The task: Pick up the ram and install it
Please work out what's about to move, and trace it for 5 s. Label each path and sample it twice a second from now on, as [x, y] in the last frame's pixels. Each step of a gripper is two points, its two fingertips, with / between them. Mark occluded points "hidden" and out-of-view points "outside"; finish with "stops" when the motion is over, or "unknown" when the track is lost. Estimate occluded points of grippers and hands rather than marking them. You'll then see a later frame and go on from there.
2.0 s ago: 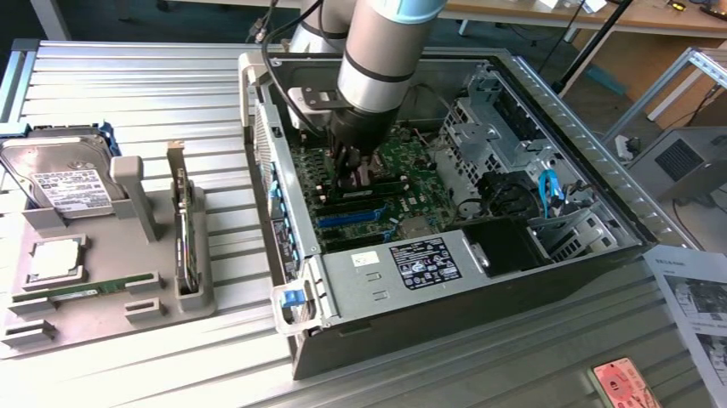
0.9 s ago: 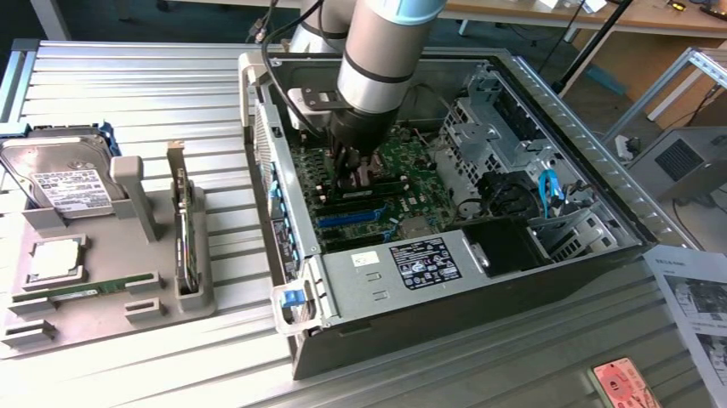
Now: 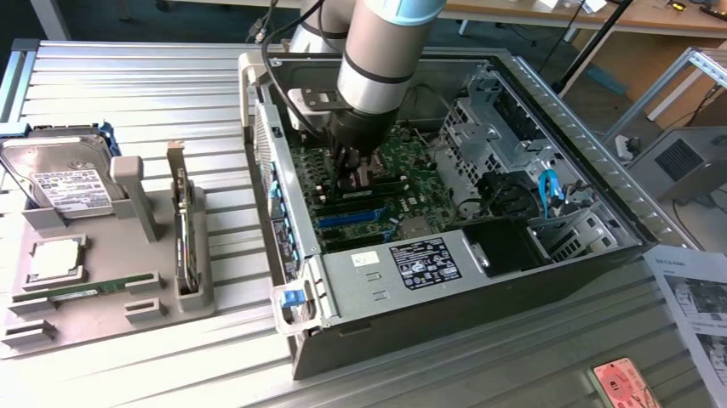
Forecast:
gripper: [340, 191]/[340, 191] [340, 191]/[340, 191] [340, 192]/[340, 192] [340, 192]/[340, 192] [340, 191]/[340, 191] [340, 188]/[341, 188] [341, 185]/[341, 185] [342, 181]/[342, 182] [343, 178]/[343, 179] [344, 175]/[344, 176] [344, 172]/[345, 172]

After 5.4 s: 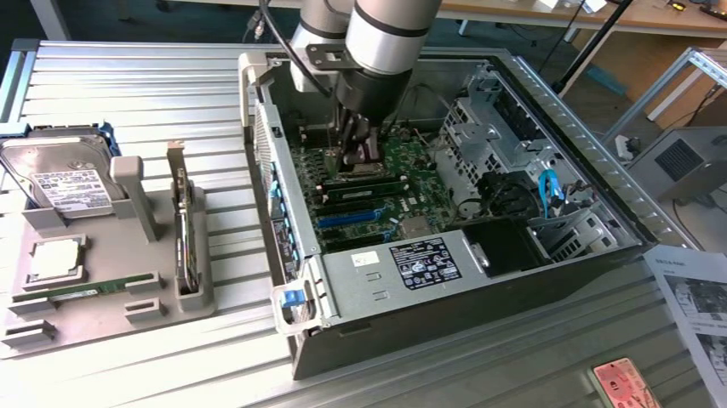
gripper: [345, 168]/[346, 168] [346, 165]/[346, 166] [346, 165]/[346, 165] [347, 165]/[347, 165] [354, 164]/[354, 164] [366, 162]/[366, 163] [375, 161]/[375, 161] [385, 160]/[385, 160] [387, 160]/[388, 160] [388, 159]/[388, 159] [390, 153]/[390, 153]

